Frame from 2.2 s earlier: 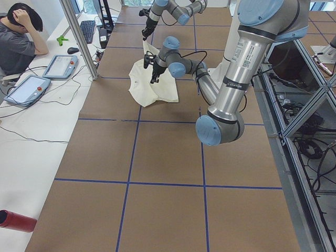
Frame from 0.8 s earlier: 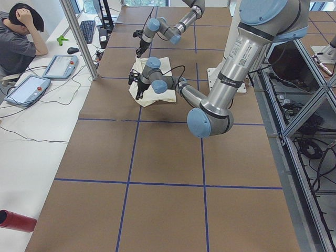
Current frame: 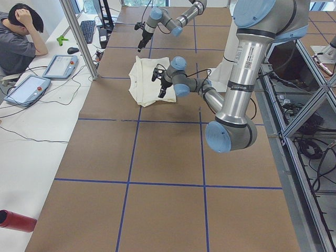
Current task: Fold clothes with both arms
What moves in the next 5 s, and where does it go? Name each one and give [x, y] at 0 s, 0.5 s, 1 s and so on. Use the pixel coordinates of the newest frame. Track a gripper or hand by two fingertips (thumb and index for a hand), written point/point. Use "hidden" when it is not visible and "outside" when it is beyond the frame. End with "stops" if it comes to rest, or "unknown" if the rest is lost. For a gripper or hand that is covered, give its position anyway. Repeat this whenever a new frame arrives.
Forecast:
cream shirt: [151, 81] [151, 81] [151, 81] [150, 82] [147, 84] [144, 87] [137, 88] stops
hand on the left: [17, 19]/[15, 12] [17, 19]/[15, 12] [17, 19]/[15, 12] [17, 20]/[14, 12] [15, 20]/[13, 13] [14, 21]/[11, 13] [12, 21]/[9, 14] [11, 21]/[8, 13] [13, 21]/[11, 13] [19, 23]/[19, 16] [30, 26]/[31, 24]
robot's left gripper: [159, 97]/[161, 86] [171, 100]/[171, 93] [173, 102]/[173, 96] [174, 99]/[174, 99] [164, 103]/[164, 102] [136, 108]/[136, 108] [112, 106]/[112, 106] [108, 103]/[110, 99] [115, 101]/[121, 91] [117, 101]/[123, 91] [118, 102]/[124, 92]
robot's right gripper: [139, 53]/[144, 48] [140, 52]/[144, 48] [140, 52]/[144, 48] [140, 52]/[144, 48] [140, 52]/[144, 48] [139, 52]/[144, 47] [139, 51]/[143, 47] [139, 53]/[143, 49] [137, 60]/[142, 57] [142, 69]/[146, 65] [145, 72]/[147, 69]

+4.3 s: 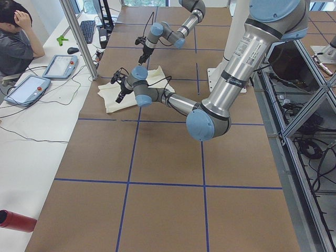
cream shirt: [135, 89] [135, 89] [135, 89] [135, 89] [135, 89] [140, 86] [146, 82] [152, 78] stops
hand on the left: [16, 22]/[15, 14] [26, 25]/[27, 22] [37, 29]/[39, 30] [43, 33]/[46, 35] [45, 38]/[50, 37] [44, 40]/[49, 39] [43, 42]/[47, 41] [41, 43]/[45, 43] stops
robot's left gripper: [117, 101]/[123, 91] [118, 102]/[124, 92] [118, 102]/[124, 92] [118, 102]/[124, 92] [118, 103]/[124, 93] [119, 103]/[125, 93] [120, 102]/[126, 92] [122, 101]/[128, 90] [133, 98]/[139, 88] [142, 93]/[148, 82] [142, 94]/[149, 83]
robot's right gripper: [140, 67]/[144, 63] [144, 72]/[147, 68] [146, 73]/[148, 70] [146, 73]/[148, 71] [146, 72]/[146, 72] [147, 71]/[147, 71] [163, 63]/[163, 63] [172, 62]/[172, 61] [174, 59]/[174, 55] [173, 57]/[173, 52] [176, 60]/[173, 53]

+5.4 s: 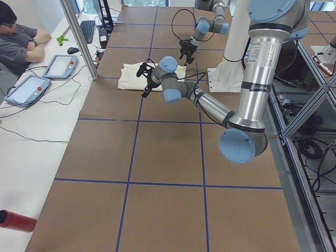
hand on the left: [40, 44]/[44, 43] [40, 41]/[43, 41] [39, 37]/[42, 39] [40, 38]/[44, 41] [45, 43]/[49, 48] stops
hand on the right: [28, 45]/[28, 50] [33, 47]/[35, 53] [39, 50]/[41, 55] [41, 51]/[44, 56] stops
robot's left gripper: [143, 96]/[149, 85] [143, 95]/[149, 84] [142, 95]/[149, 84] [142, 95]/[149, 84] [142, 95]/[149, 84] [142, 95]/[149, 84] [143, 95]/[149, 83] [154, 90]/[157, 77] [174, 87]/[174, 74] [186, 88]/[184, 79] [186, 88]/[184, 81]
robot's right gripper: [185, 66]/[180, 59] [186, 68]/[182, 63] [185, 67]/[184, 65] [185, 66]/[184, 66] [183, 63]/[183, 63] [188, 63]/[187, 63] [185, 63]/[184, 59] [179, 55]/[179, 53] [174, 49]/[176, 50] stops

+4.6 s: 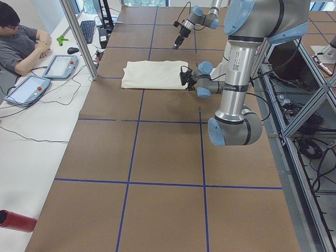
robot's right gripper: [173, 50]/[176, 50] [173, 50]/[176, 50] [173, 50]/[176, 50] [173, 50]/[176, 50] [173, 50]/[176, 50] [173, 50]/[176, 50] [173, 51]/[176, 51] [173, 54]/[178, 54] [177, 61]/[183, 60] [181, 65]/[187, 63] [182, 66]/[187, 64]

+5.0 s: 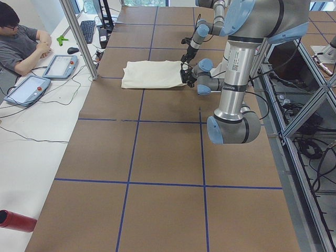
cream shirt: [155, 75] [155, 74] [155, 74] [155, 74] [160, 74] [166, 74] [168, 75] [166, 76] [163, 77] stops
robot's left gripper: [186, 83]/[186, 82] [185, 82]/[185, 82] [186, 82]/[185, 82] [186, 82]/[186, 81] [187, 78]/[186, 78] [192, 65]/[192, 65] [192, 66]/[192, 66] [179, 68]/[179, 68] [165, 70]/[165, 70] [157, 72]/[157, 72] [153, 77]/[153, 76]
robot's right gripper: [182, 66]/[187, 64] [181, 68]/[187, 65] [180, 67]/[184, 66] [180, 67]/[182, 67] [180, 65]/[180, 65] [187, 52]/[187, 52] [189, 51]/[190, 51] [178, 56]/[178, 56] [168, 59]/[169, 59] [161, 62]/[161, 62] [157, 65]/[157, 65]

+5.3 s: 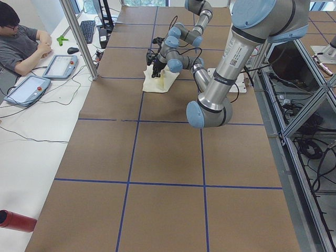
robot's left gripper: [153, 78]/[153, 77] [152, 79]/[152, 79] [152, 80]/[152, 78] [152, 79]/[153, 70] [152, 79]/[153, 69] [152, 79]/[153, 68] [152, 79]/[153, 68] [153, 78]/[154, 68] [155, 80]/[156, 70] [155, 81]/[158, 70] [156, 79]/[159, 68]
robot's right gripper: [155, 65]/[155, 65] [153, 66]/[153, 66] [151, 67]/[151, 66] [150, 65]/[156, 62] [162, 72]/[165, 66] [162, 73]/[164, 67] [156, 74]/[158, 67] [140, 69]/[143, 61] [129, 57]/[134, 51] stops

